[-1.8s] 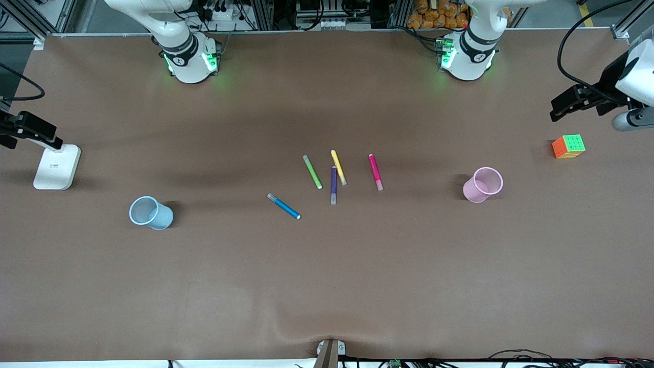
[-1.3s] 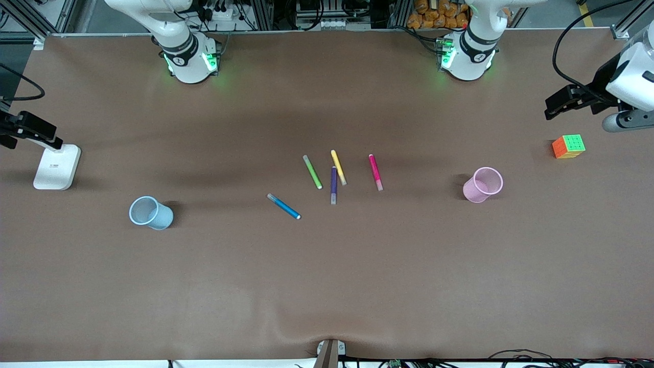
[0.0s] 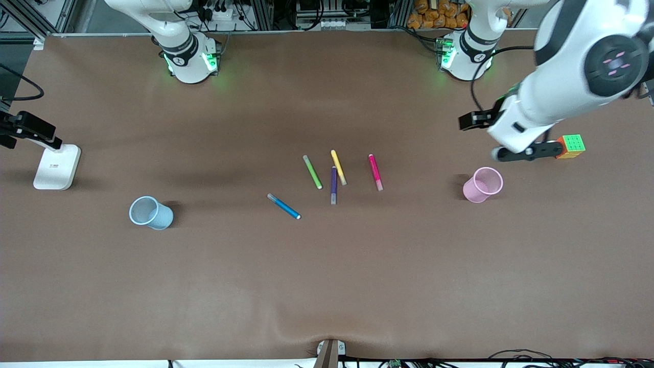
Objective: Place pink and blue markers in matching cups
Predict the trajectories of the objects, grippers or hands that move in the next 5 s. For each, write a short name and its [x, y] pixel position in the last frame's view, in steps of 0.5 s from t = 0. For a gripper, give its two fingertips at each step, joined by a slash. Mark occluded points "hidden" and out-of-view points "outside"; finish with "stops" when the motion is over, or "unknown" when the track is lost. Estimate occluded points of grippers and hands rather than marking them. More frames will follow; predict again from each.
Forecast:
robot's left gripper: [465, 127]/[502, 122] [430, 129]/[466, 125] [391, 142]/[422, 137] [380, 160]/[408, 154] [375, 168]/[402, 161] [371, 171]/[397, 163] [371, 172]/[397, 164] [369, 173]/[394, 164] [368, 174]/[393, 166] [368, 175]/[388, 168] [369, 177]/[386, 171]

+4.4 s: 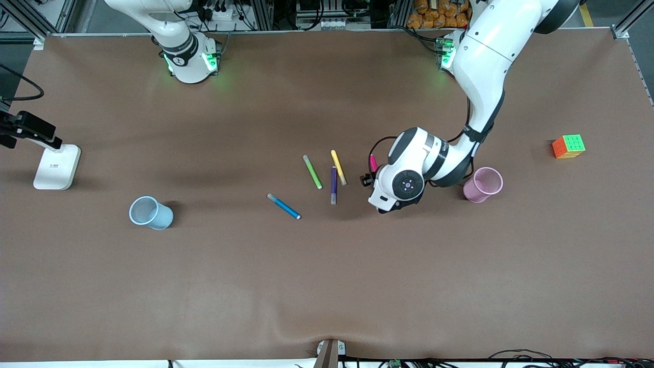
pink marker: [376, 173] [376, 174] [375, 175] [375, 176] [395, 178] [418, 175] [448, 175] [473, 175] [482, 179] [489, 182] [501, 185]
robot's left gripper: [367, 175]/[389, 168] [369, 177]/[386, 171] [371, 178]/[381, 174] [375, 180]/[379, 179] [397, 187]/[402, 185] [418, 182]/[423, 179] [449, 182]/[454, 179] [479, 179]/[485, 177] [484, 182]/[489, 179] [492, 187]/[497, 185] [502, 189]/[507, 187]
robot's right gripper: [17, 145]/[59, 145] [17, 144]/[59, 145] [18, 144]/[60, 145] [56, 148]/[96, 145] [100, 158]/[138, 152] [147, 175]/[182, 164] [199, 190]/[230, 177] [247, 197]/[273, 180] [266, 206]/[289, 191] [270, 213]/[292, 197] [274, 213]/[295, 198]

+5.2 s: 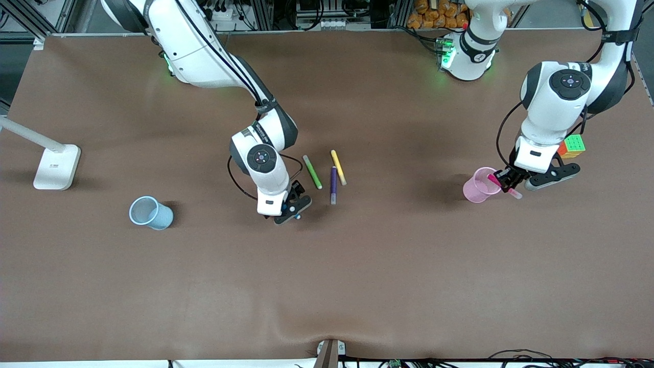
pink marker: [505, 186] [500, 183] [494, 185] [487, 187] stops
blue marker: [284, 206] [283, 208] hidden hidden hidden [176, 194] [131, 200] hidden hidden hidden hidden
robot's left gripper: [506, 190]/[511, 188] [501, 187]/[506, 185] [496, 186]/[502, 184] [495, 191]/[516, 182] [501, 190]/[531, 179] [513, 178]/[547, 169] [537, 153]/[578, 146] [565, 136]/[610, 131] [567, 127]/[613, 122] [559, 124]/[606, 122] [541, 122]/[588, 121]
robot's right gripper: [274, 214]/[296, 198] [282, 211]/[289, 206] [280, 205]/[285, 202] [269, 198]/[273, 195] [228, 194]/[233, 190] [181, 193]/[185, 189] [131, 202]/[134, 196] [113, 209]/[116, 204] [123, 211]/[126, 206] [132, 209]/[135, 204] [135, 210]/[140, 203]

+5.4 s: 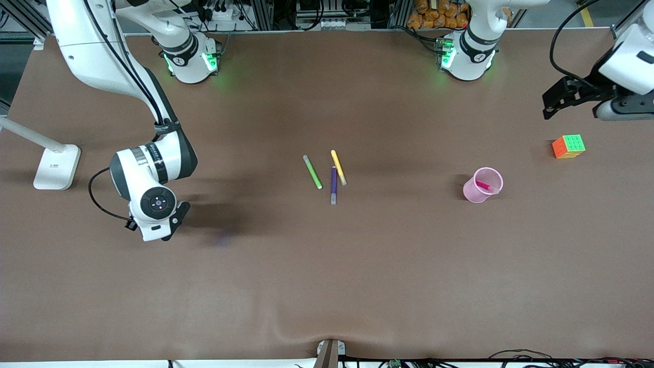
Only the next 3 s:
robot's left gripper: [546, 117]/[592, 116] [557, 113]/[603, 109] [556, 113]/[602, 109] [559, 114]/[605, 110] [561, 116]/[607, 111] stops
robot's right gripper: [133, 214]/[144, 199] [119, 218]/[139, 193] [99, 207]/[128, 185] [66, 180]/[106, 168] [33, 160]/[76, 156] [22, 145]/[67, 144] [7, 130]/[52, 130]

